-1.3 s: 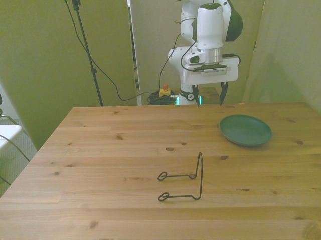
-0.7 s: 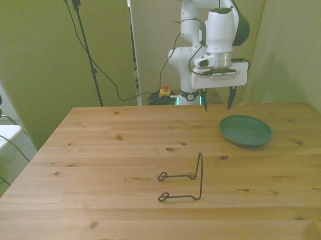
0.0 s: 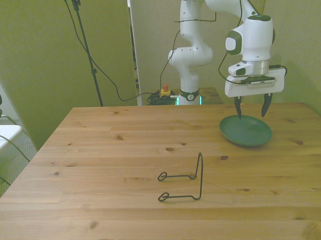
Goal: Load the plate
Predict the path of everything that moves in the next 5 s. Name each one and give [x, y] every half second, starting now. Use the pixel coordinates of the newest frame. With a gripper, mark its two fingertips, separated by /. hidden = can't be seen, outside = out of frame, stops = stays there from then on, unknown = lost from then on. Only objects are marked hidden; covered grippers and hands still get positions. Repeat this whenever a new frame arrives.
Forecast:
green plate: [246, 130] [246, 130] [246, 130] [246, 130] [246, 130] [246, 130] [246, 130] [244, 130] [246, 129] [252, 124] [258, 113]
robot gripper: [240, 119]/[263, 117] [247, 121]/[269, 121] [255, 123]/[276, 124] [260, 124]/[280, 128] [257, 126]/[276, 130] [255, 126]/[273, 131] [256, 128]/[268, 131] [259, 130]/[264, 130] [265, 131]/[267, 131] [274, 123]/[276, 123] [281, 103]/[283, 103]

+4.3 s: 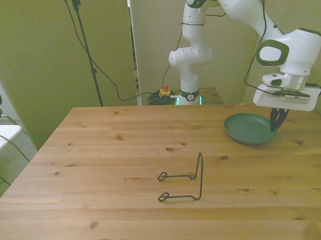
green plate: [250, 128] [256, 118] [258, 105] [244, 91] [215, 94] [197, 113] [190, 130] [180, 139] [186, 153] [188, 162] [185, 163]
robot gripper: [272, 131]/[274, 131] [278, 111]/[280, 111] [281, 91]/[283, 90] [267, 73]/[269, 72] [233, 70]/[236, 70] [209, 84]/[214, 85] [200, 100]/[205, 100] [188, 109]/[194, 109] [193, 123]/[199, 122] [193, 132]/[200, 132] [191, 134]/[197, 134]

